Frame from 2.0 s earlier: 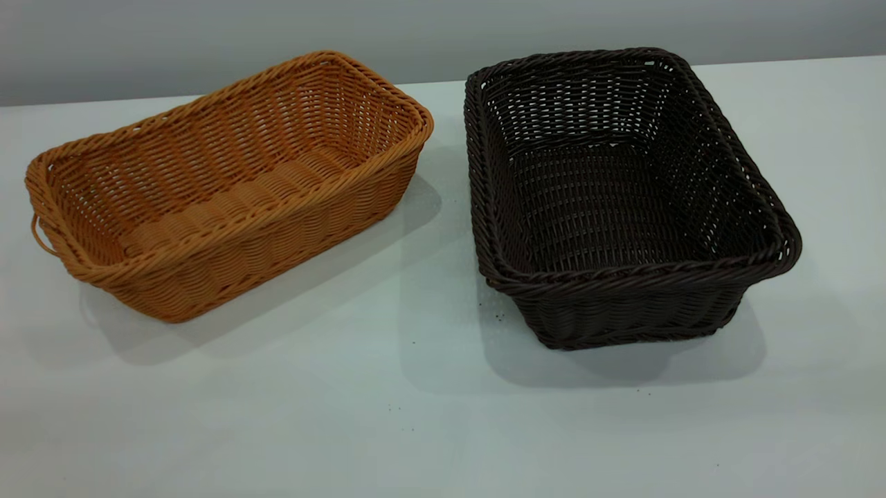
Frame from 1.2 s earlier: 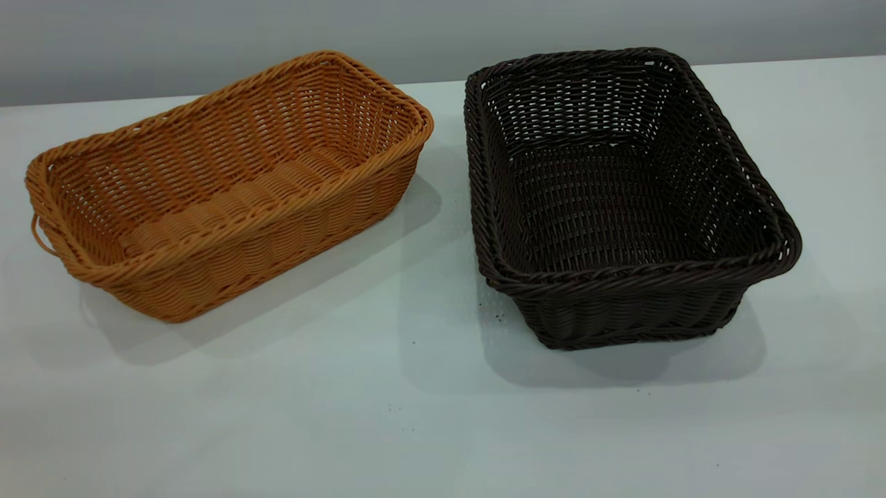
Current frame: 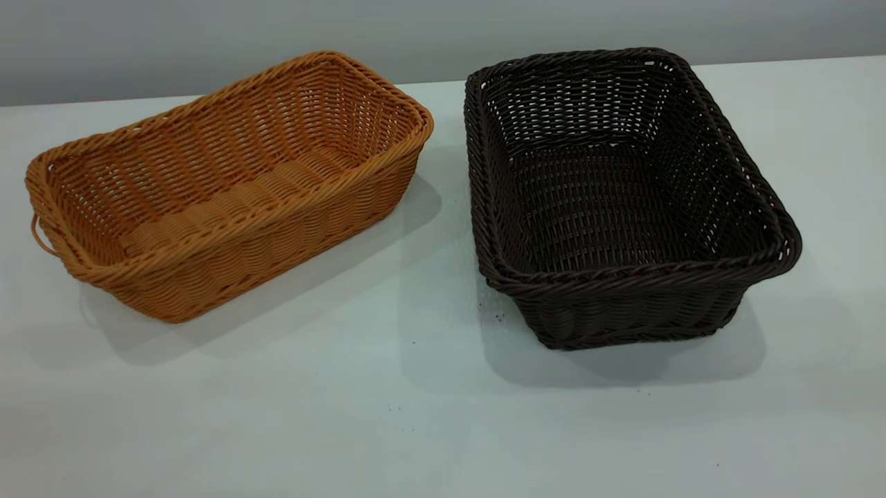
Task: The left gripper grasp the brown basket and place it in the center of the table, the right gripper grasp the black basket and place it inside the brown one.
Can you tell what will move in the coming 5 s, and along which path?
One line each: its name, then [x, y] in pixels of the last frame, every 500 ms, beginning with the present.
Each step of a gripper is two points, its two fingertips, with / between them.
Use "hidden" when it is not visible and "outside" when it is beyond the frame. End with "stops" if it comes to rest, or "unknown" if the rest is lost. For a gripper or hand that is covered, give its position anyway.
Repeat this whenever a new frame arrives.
left gripper: outside outside outside outside outside [125, 26]/[131, 11] [143, 21]/[150, 6] [182, 6]/[187, 0] [194, 8]/[199, 0] stops
right gripper: outside outside outside outside outside outside [594, 75]/[623, 155] [588, 138]/[619, 209] [650, 251]/[687, 319] [658, 239]/[692, 303] [646, 244]/[678, 311]

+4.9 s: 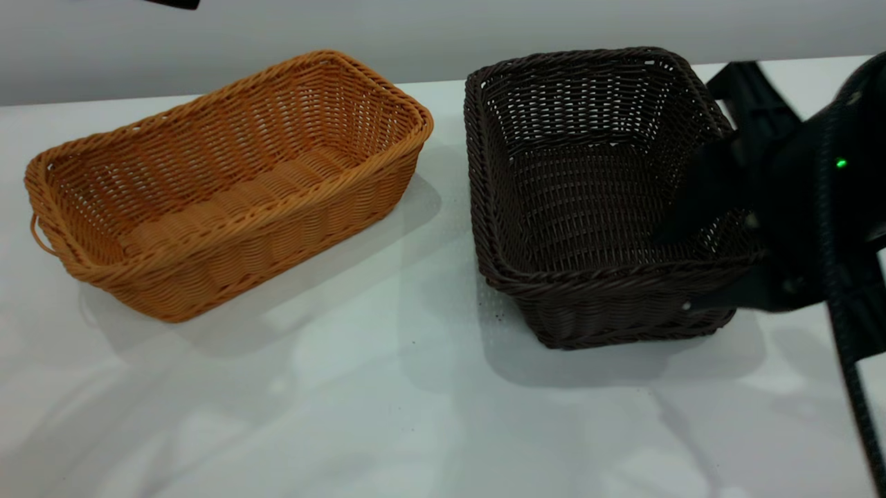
black wicker basket: [620, 196] [620, 196] [620, 195] [616, 189] [616, 188] [614, 186] [612, 176] [619, 130] [626, 73] [587, 34] [579, 7]
left gripper: [194, 8]/[199, 0] [195, 9]/[201, 0] [197, 13]/[204, 1] [199, 17]/[206, 4] [202, 23]/[209, 8] [202, 24]/[209, 8] [203, 26]/[210, 11] [213, 69]/[222, 51] [231, 140]/[242, 120] [246, 207]/[254, 191] [270, 211]/[277, 196]
right gripper: [652, 241]/[687, 307] [625, 256]/[650, 323] [610, 269]/[627, 332] [602, 272]/[611, 327] [602, 279]/[607, 326] [599, 274]/[603, 319] [597, 250]/[600, 296] [623, 195]/[629, 240] [663, 139]/[674, 180] [646, 105]/[666, 140] [637, 72]/[656, 107]

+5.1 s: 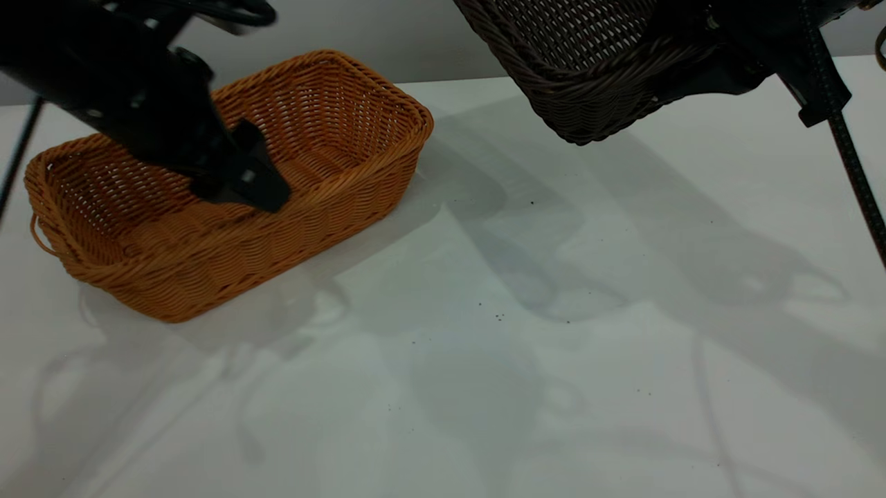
brown wicker basket: [233, 187] [235, 188] [292, 217] [349, 245] [406, 274] stops
black wicker basket: [579, 1] [613, 0] [598, 0] [583, 0] [568, 0] [554, 0] [551, 0] [540, 0] [517, 0] [456, 28] [362, 81]
left gripper: [277, 209]/[284, 194] [309, 260]/[292, 229] [341, 306]/[326, 272] [374, 351]/[360, 315] [407, 396]/[395, 358] [407, 398]/[395, 361] [416, 412]/[405, 351] [431, 388]/[420, 302] [455, 238]/[463, 192] outside outside
right gripper: [635, 65]/[655, 100] [667, 55]/[688, 87] outside outside outside outside outside outside outside outside [565, 127]/[613, 131]

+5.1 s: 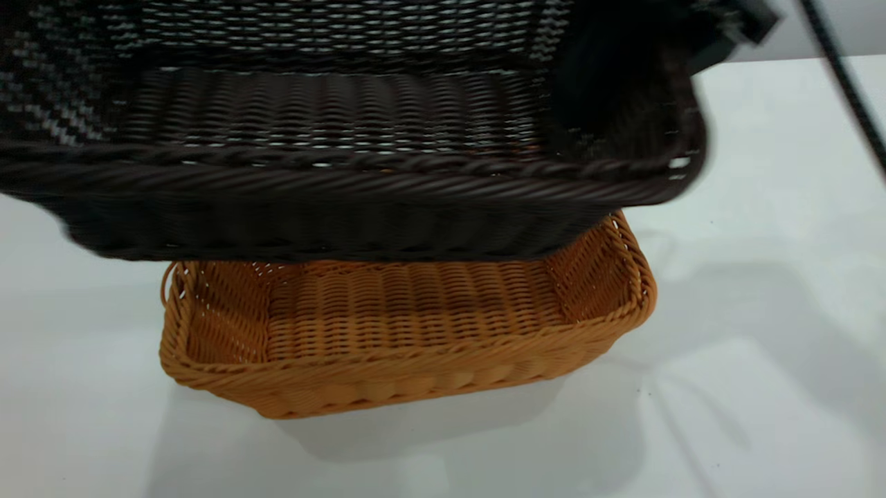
black wicker basket: [339, 94] [348, 169] [363, 202] [377, 213] [391, 224] [405, 235] stops
right gripper: [565, 127]/[613, 131] [558, 180]/[604, 182] [561, 212]/[605, 208] [564, 216]/[609, 210] [568, 221]/[612, 212] [572, 225]/[616, 214] [573, 206]/[628, 199] [574, 186]/[640, 182] [573, 162]/[650, 162] [565, 121]/[647, 119] outside

